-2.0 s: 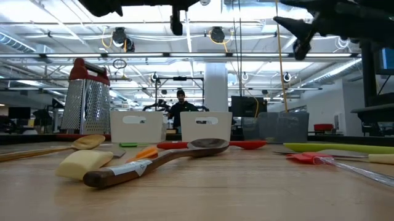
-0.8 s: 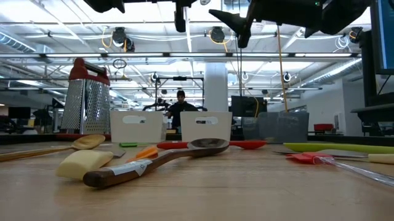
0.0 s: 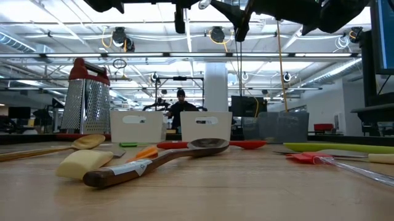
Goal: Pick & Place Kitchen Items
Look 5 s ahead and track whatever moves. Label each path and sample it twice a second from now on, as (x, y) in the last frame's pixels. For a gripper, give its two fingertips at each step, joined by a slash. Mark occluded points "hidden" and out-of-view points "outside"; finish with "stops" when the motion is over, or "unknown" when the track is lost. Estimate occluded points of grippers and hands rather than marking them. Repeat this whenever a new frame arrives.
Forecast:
green spatula with clear handle: (206, 2) (206, 2) (206, 1) (206, 2) (207, 3) (207, 4) (208, 13) (226, 41) (251, 71) (266, 93) (267, 100)
robot's left gripper: outside outside outside outside outside outside (218, 9)/outside (193, 8)/outside (190, 17)/outside stops
robot's right gripper: outside/(209, 1) outside/(209, 4) outside/(197, 10) outside/(200, 10) outside/(202, 1) (202, 0)/(202, 1) (202, 12)/(202, 13) (215, 45)/(215, 45) (254, 73)/(254, 73) (263, 101)/(263, 101) (266, 112)/(266, 112)

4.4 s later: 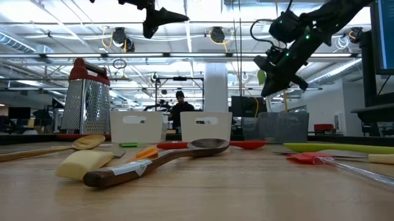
green spatula with clear handle: (265, 91) (266, 98) (268, 105) (268, 111) (268, 117) (271, 132) stops
robot's left gripper: (189, 18)/outside (189, 20)/outside (188, 22)/outside (188, 22)/outside (188, 22)/outside stops
robot's right gripper: (263, 96)/(263, 96) (265, 111)/(266, 111) (265, 112)/(266, 112) (267, 114)/(267, 114) (265, 118)/(268, 119) (262, 115)/(267, 117) (261, 98)/(262, 98) (261, 74)/(261, 74) (265, 55)/(265, 55) (282, 59)/(282, 59) (295, 58)/(295, 58)

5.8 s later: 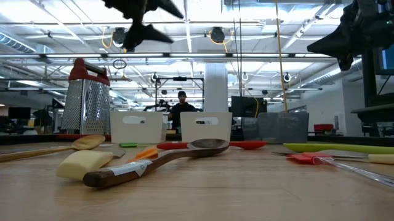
robot's left gripper: (173, 43)/(182, 19) (126, 78)/(141, 62) (107, 98)/(128, 86) (108, 107)/(123, 101) (103, 131)/(116, 133) (105, 136)/(117, 140) (94, 155)/(104, 158) (108, 155)/(110, 156) (108, 155)/(108, 155) (111, 147)/(111, 147) (108, 149)/(108, 149)

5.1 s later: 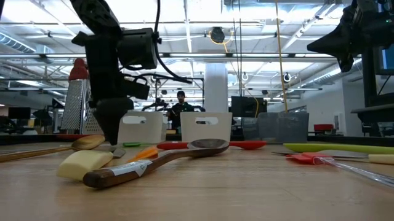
green silicone brush with clear handle: (108, 145) (107, 145) (108, 145) (108, 145) (109, 143) (110, 144) (111, 145) (107, 144) (100, 141) (102, 122) (144, 68)
robot's left gripper: (108, 148)/(108, 148) (114, 145)/(114, 146) (112, 144)/(115, 145) (133, 129)/(138, 129) (132, 154)/(138, 156) (130, 158)/(133, 160) (130, 159)/(130, 159) (130, 149)/(130, 149) (132, 139)/(133, 139) (138, 116)/(138, 116) (170, 52)/(170, 51)

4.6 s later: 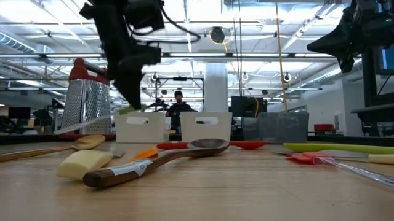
green silicone brush with clear handle: (103, 118) (155, 56) (225, 13) (267, 17) (269, 27) (264, 31) (271, 26) (270, 28) (269, 30) (268, 32) (269, 61)
robot's left gripper: (139, 108)/(139, 108) (182, 38)/(182, 38) outside (256, 5)/(256, 4) (255, 11)/(255, 11) (259, 6)/(259, 6) (259, 7)/(259, 7) (258, 6)/(258, 6) (257, 12)/(258, 9) (258, 20)/outside (258, 30)/(264, 5)
robot's right gripper: (309, 49)/(309, 49) (308, 48)/(308, 48) (298, 34)/(297, 36) (295, 23)/(289, 38) (274, 21)/(270, 40) (258, 31)/(256, 48) (255, 17)/(251, 30) (253, 24)/(253, 24) (253, 30)/(253, 30) (254, 30)/(254, 30) (258, 60)/(258, 60)

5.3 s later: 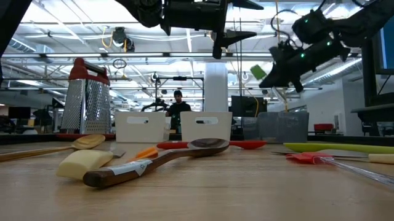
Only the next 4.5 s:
green silicone brush with clear handle: (269, 84) (275, 108) (276, 119) (280, 133) (281, 137) stops
robot's left gripper: (258, 31)/(263, 6) (259, 29)/(264, 4) (259, 29)/(264, 4) (259, 29)/(264, 4) (259, 29)/(264, 4) (259, 28)/(264, 2) (258, 30)/(263, 5) (257, 30)/(263, 5) (266, 19)/outside (263, 36)/outside
robot's right gripper: (259, 87)/(259, 87) (267, 113)/(267, 113) (266, 116)/(268, 117) (262, 105)/(266, 107) (264, 61)/(267, 64) (279, 48)/(281, 52) (296, 36)/(297, 41) (303, 41)/(303, 46) (307, 51)/(307, 56) (309, 53)/(308, 58)

